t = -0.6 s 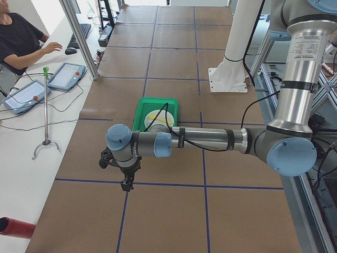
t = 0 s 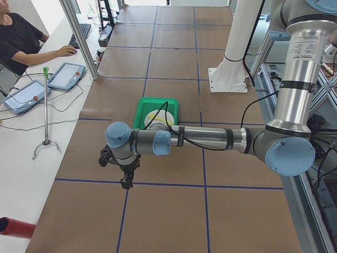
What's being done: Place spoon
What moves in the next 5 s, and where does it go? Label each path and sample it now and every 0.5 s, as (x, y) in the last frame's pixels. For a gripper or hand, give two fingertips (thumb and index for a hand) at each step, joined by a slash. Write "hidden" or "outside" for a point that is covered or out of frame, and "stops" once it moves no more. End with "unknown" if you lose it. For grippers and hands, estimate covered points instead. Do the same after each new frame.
yellow plastic spoon: (161, 120) (161, 120) (161, 120) (161, 120) (161, 120) (161, 120) (161, 120) (160, 118) (160, 114) (160, 110) (160, 107)
black robot gripper: (125, 189)/(127, 187) (132, 165)/(134, 163) (139, 141)/(141, 139) (148, 123)/(150, 122) (151, 123)/(152, 120) (153, 122)/(155, 119) (155, 121)/(156, 119) (156, 118)/(157, 117) (156, 115)/(157, 114) (157, 112)/(158, 110) (159, 109)/(159, 106)
hand on the left: (71, 48)/(76, 50) (70, 48)/(75, 50) (70, 48)/(75, 50) (69, 48)/(75, 50) (69, 48)/(75, 50) (69, 48)/(75, 50) (70, 48)/(75, 50) (71, 41)/(76, 42) (72, 36)/(77, 34) (71, 42)/(76, 42) (70, 48)/(75, 49)

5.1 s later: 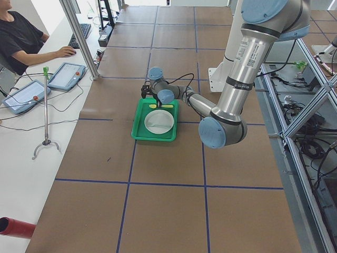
black robot gripper: (159, 108)/(159, 106) (152, 109)/(153, 107) (146, 109)/(146, 107) (140, 115)/(141, 113) (138, 144)/(139, 142) (137, 174)/(137, 171) (136, 192)/(137, 190) (139, 193)/(140, 190) (142, 193)/(143, 190) (140, 190)/(141, 188) (139, 188)/(140, 186)
hand on the right: outside outside outside (79, 29)/(83, 28) (79, 30)/(84, 29) (80, 31)/(85, 30) (78, 33)/(84, 31) (73, 37)/(79, 35) (69, 40)/(75, 38) stops

